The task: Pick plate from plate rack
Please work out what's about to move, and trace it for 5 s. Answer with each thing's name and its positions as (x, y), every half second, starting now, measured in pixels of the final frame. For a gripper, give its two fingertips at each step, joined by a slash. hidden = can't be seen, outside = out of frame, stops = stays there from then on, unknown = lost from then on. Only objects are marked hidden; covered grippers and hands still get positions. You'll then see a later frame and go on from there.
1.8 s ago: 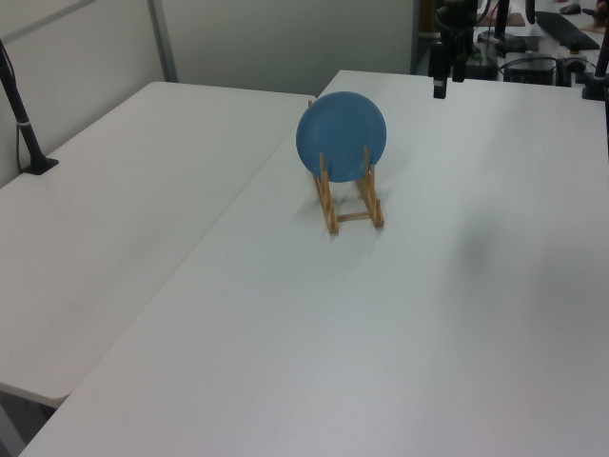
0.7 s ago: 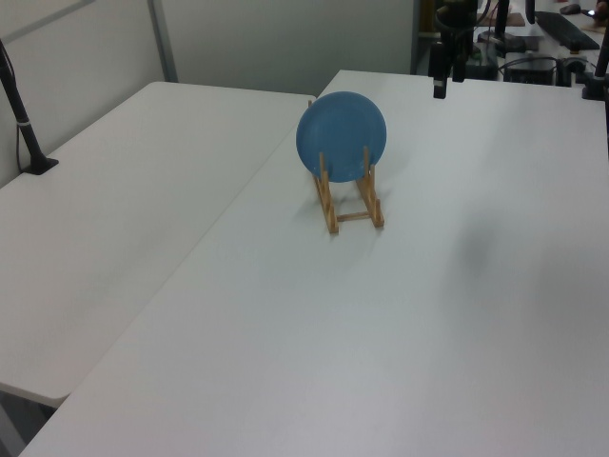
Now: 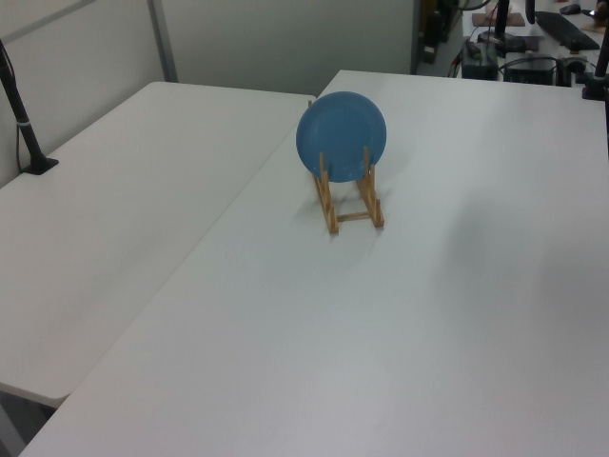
blue plate: (342, 137) (342, 137) (342, 137) (342, 137) (342, 136) (340, 135) (330, 103) (323, 84) (320, 81) (320, 81) (335, 97)
gripper: (442, 44)/(430, 63) (406, 39)/(396, 67) (377, 64)/(369, 94) (364, 69)/(355, 98) (355, 86)/(352, 105) (349, 95)/(349, 98) (341, 69)/(341, 71) (347, 46)/(346, 47) (347, 46)/(346, 47) (347, 46)/(346, 47) (347, 52)/(345, 54)

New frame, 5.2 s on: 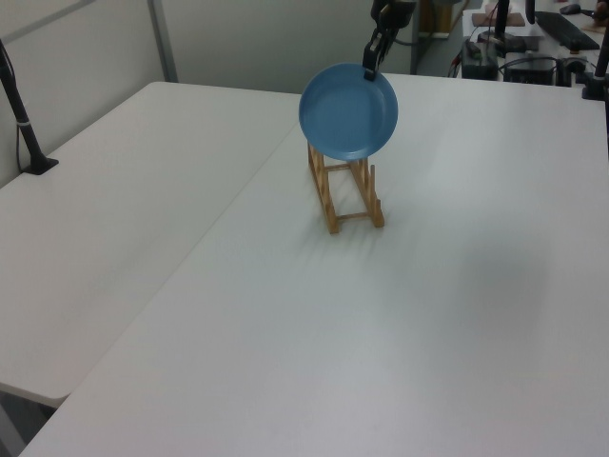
blue plate: (348, 111) (348, 112) (348, 112) (373, 119) (418, 110) (442, 120) (463, 156) (452, 194) (456, 207) stops
gripper: (351, 57)/(349, 58) (351, 57)/(349, 58) (352, 59)/(351, 60) (388, 84)/(388, 85) (424, 79)/(423, 80) (443, 87)/(444, 87) (461, 129)/(461, 130) (453, 169)/(453, 170) (462, 175)/(461, 180) (465, 160)/(462, 172) (452, 120)/(443, 137)

